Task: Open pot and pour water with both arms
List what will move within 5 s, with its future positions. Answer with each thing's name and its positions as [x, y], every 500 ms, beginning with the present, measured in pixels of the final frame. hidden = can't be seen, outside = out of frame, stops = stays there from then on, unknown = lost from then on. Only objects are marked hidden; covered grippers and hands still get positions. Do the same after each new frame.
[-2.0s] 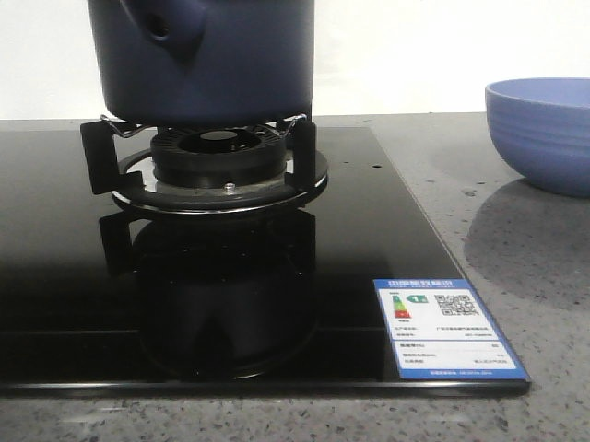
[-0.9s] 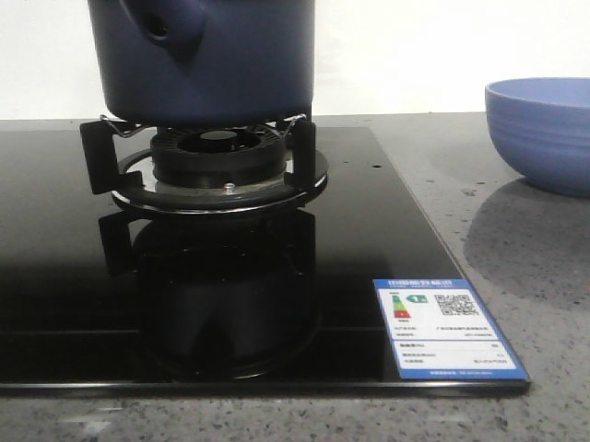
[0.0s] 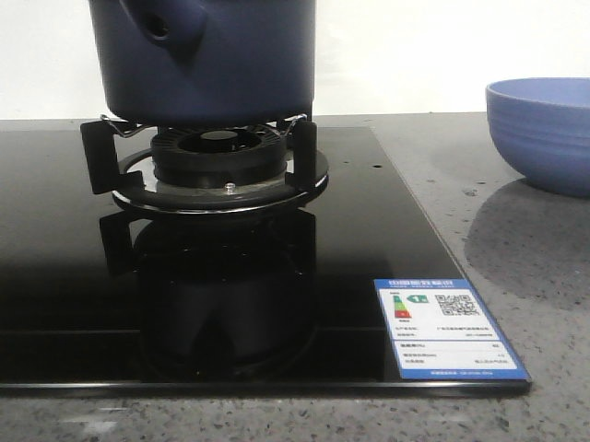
light blue bowl: [544, 135] [544, 135] [544, 135] [546, 132] [521, 55] hidden hidden hidden hidden hidden hidden
dark blue pot: [205, 61] [205, 61] [205, 61] [205, 61] [205, 61] [191, 59] stops

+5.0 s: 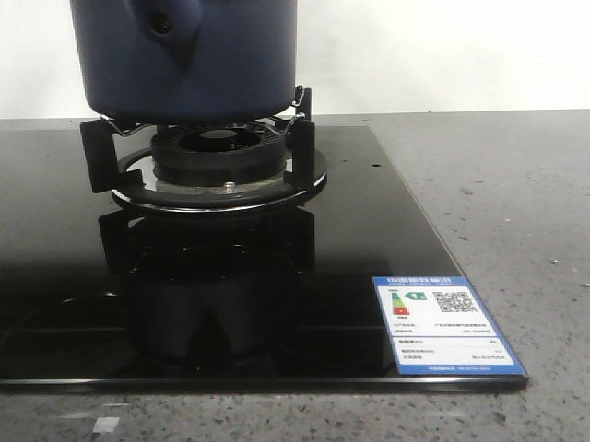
light blue bowl: hidden hidden hidden hidden hidden hidden hidden [518, 0] [544, 94] [547, 134] [547, 139]

